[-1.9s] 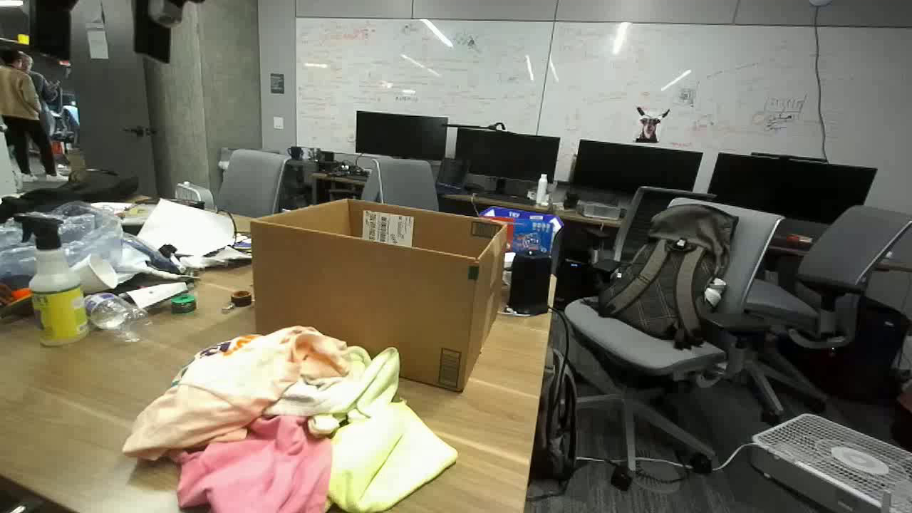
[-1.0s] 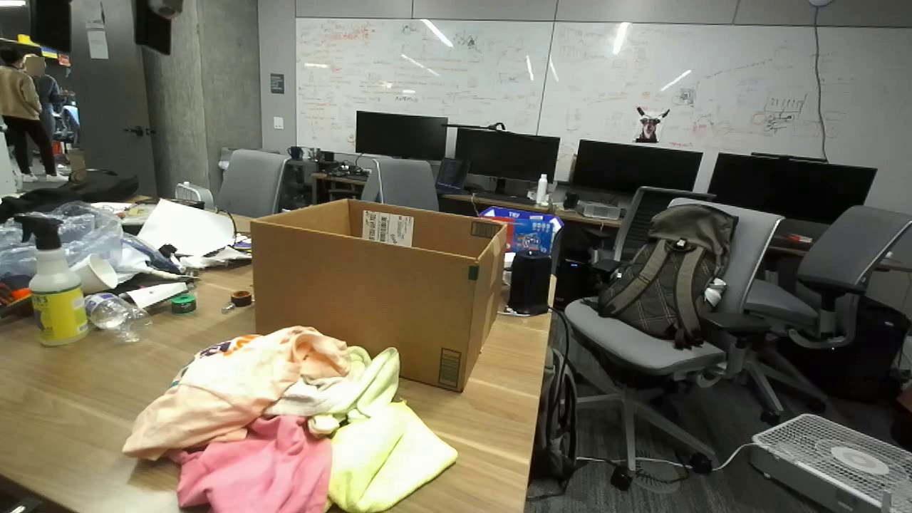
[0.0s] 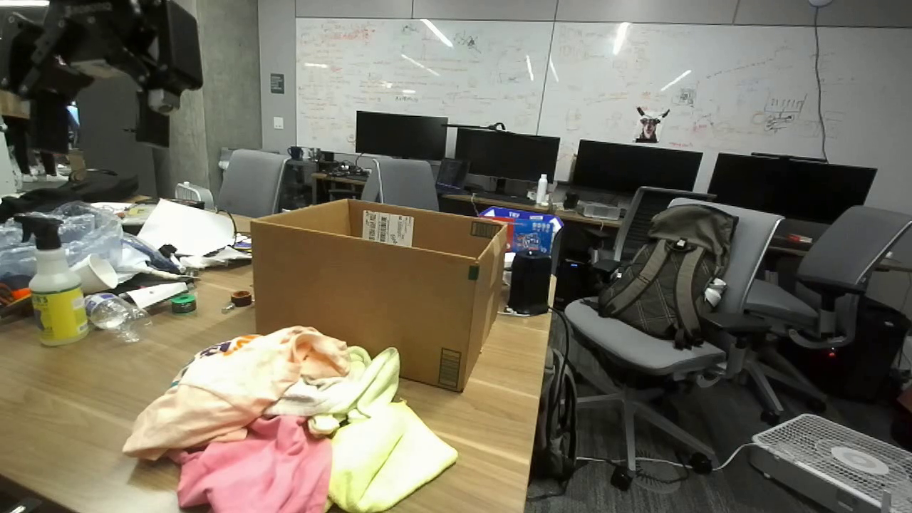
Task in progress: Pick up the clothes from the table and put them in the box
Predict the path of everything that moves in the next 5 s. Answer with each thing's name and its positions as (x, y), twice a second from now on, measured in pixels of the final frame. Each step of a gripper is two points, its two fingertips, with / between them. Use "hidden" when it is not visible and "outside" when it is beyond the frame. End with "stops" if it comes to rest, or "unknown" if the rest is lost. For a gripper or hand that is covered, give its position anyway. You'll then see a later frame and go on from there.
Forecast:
gripper: (150, 143)/(55, 150) (144, 202)/(47, 205) (162, 250)/(79, 249) (187, 278)/(117, 273) (202, 289)/(143, 281) (221, 293)/(169, 281) (254, 290)/(209, 277) (279, 298)/(239, 285) (306, 325)/(265, 314) (296, 364)/(254, 354) (275, 387)/(226, 379)

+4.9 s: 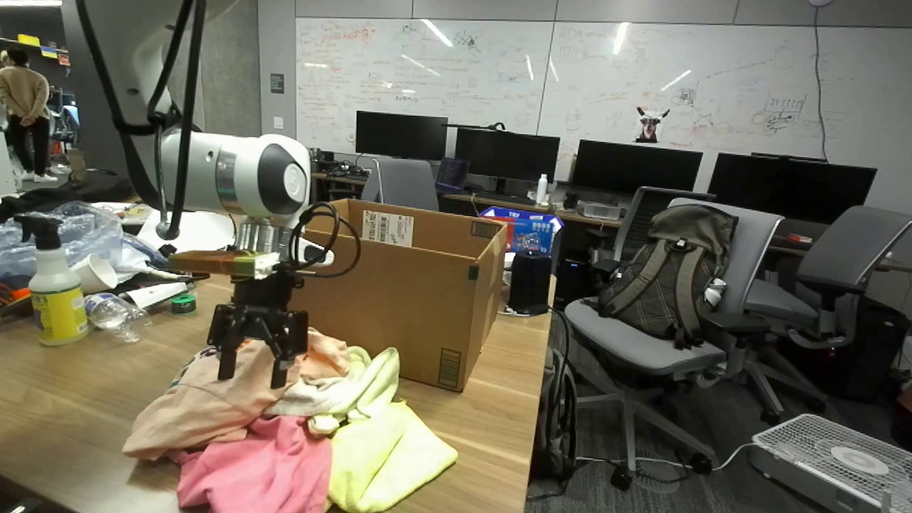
peach shirt: (235, 389) (235, 389) (235, 389) (235, 389) (236, 387) (239, 372) (234, 329) (206, 264) (154, 204) (138, 157) (170, 130)
gripper: (278, 386)/(229, 378) (265, 378)/(214, 371) (287, 363)/(242, 355) (295, 363)/(253, 355) (287, 358)/(269, 355) (278, 329)/(275, 328) (256, 279)/(253, 278) (213, 202)/(210, 201) (162, 139)/(160, 138) (128, 88)/(127, 87) (173, 68)/(173, 67)

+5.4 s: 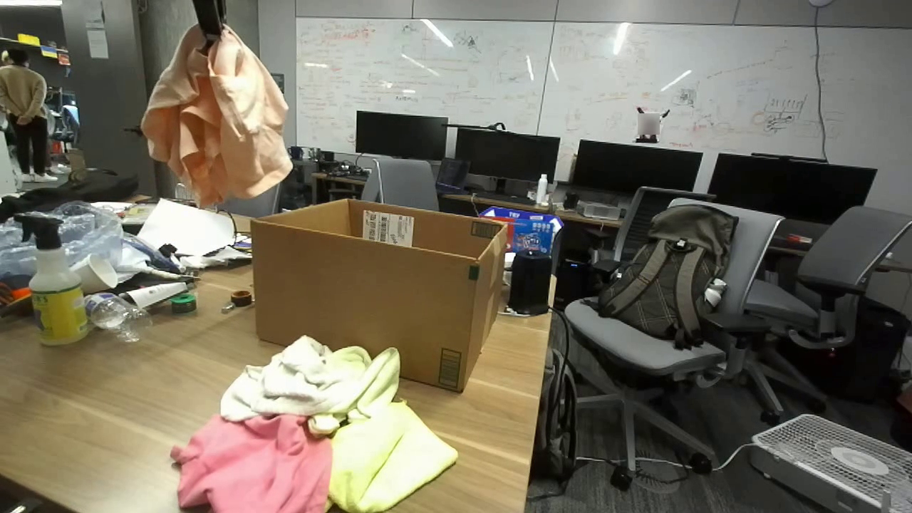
peach shirt: (217, 117) (271, 116) (322, 119) (330, 175) (325, 239) hidden hidden hidden hidden hidden hidden
gripper: (218, 58)/(218, 57) (273, 59)/(274, 58) (327, 64)/(328, 63) (343, 64)/(345, 64) (334, 64)/(345, 58) (313, 75)/(326, 69) (291, 112)/(296, 111) (273, 144)/(268, 145) (258, 202)/(243, 201) (268, 235)/(251, 227) (308, 250)/(293, 238)

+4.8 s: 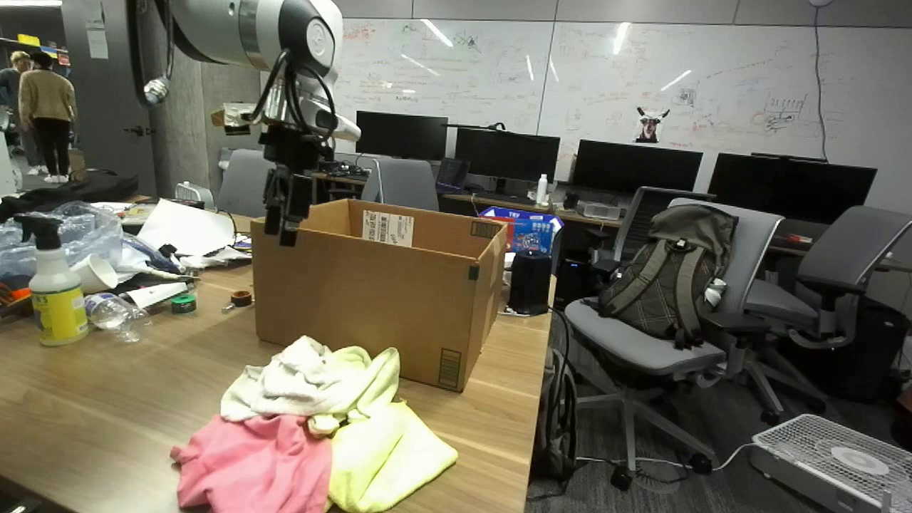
white towel: (289, 383) (289, 383) (289, 383) (289, 383) (289, 383) (289, 383) (289, 383) (289, 386) (289, 385) (288, 380) (284, 352)
gripper: (287, 246)/(272, 235) (327, 265)/(312, 251) (323, 306)/(302, 292) (309, 330)/(284, 313) (310, 344)/(285, 326) (310, 362)/(286, 342) (322, 382)/(296, 363) (327, 397)/(299, 377) (327, 397)/(305, 381) (318, 380)/(312, 376) (304, 334)/(302, 332)

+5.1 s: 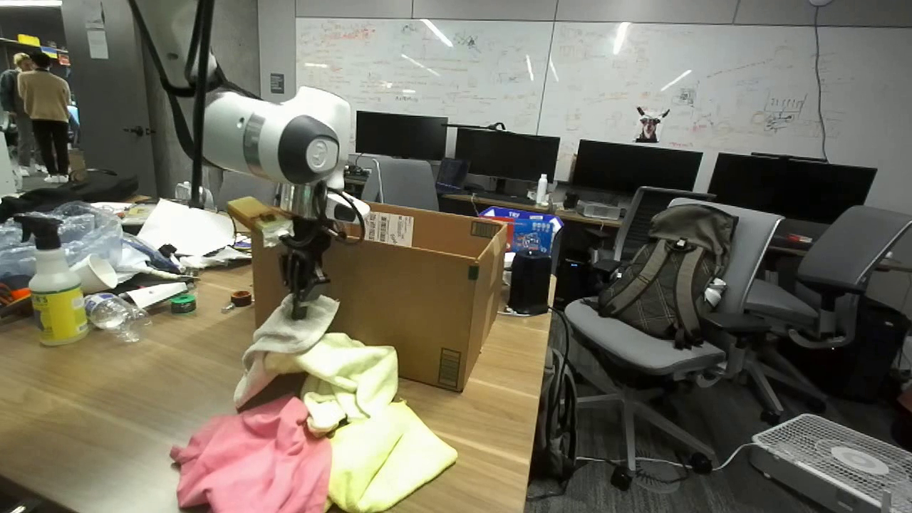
white towel: (282, 343) (271, 294) (250, 213) (248, 141) (273, 110) (296, 134) (302, 164) hidden hidden hidden hidden
gripper: (300, 318)/(297, 316) (277, 245)/(275, 243) (257, 154)/(255, 152) (251, 75)/(250, 73) (283, 52)/(283, 50) (309, 57)/(310, 55) (310, 67)/(311, 55) (312, 78)/(314, 59) (330, 141)/(331, 127) (330, 177)/(327, 165) (309, 213)/(303, 200)

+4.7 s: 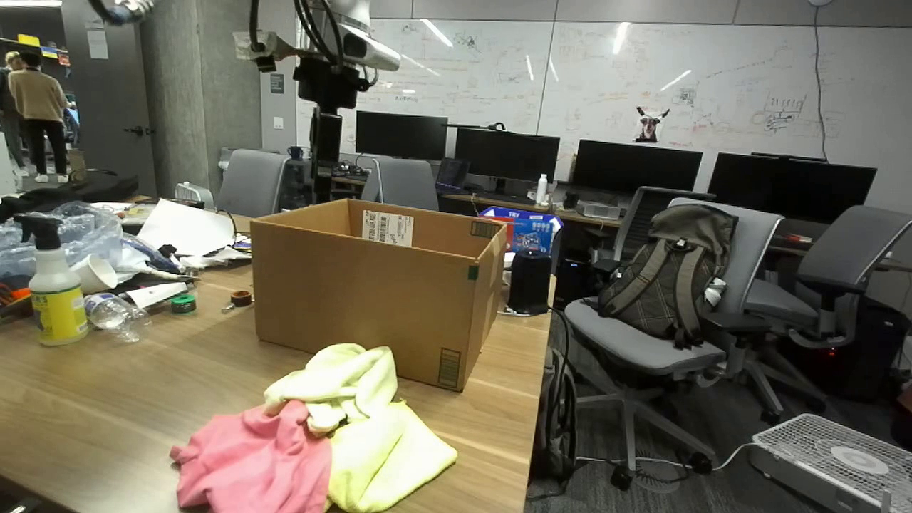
gripper: (323, 192)/(318, 180) (294, 228)/(285, 215) (278, 245)/(268, 231) (299, 254)/(290, 238) (315, 275)/(307, 258) (319, 299)/(309, 280) (333, 295)/(321, 275) (360, 303)/(349, 283) (366, 322)/(355, 302) (363, 341)/(350, 319) (357, 360)/(340, 338)

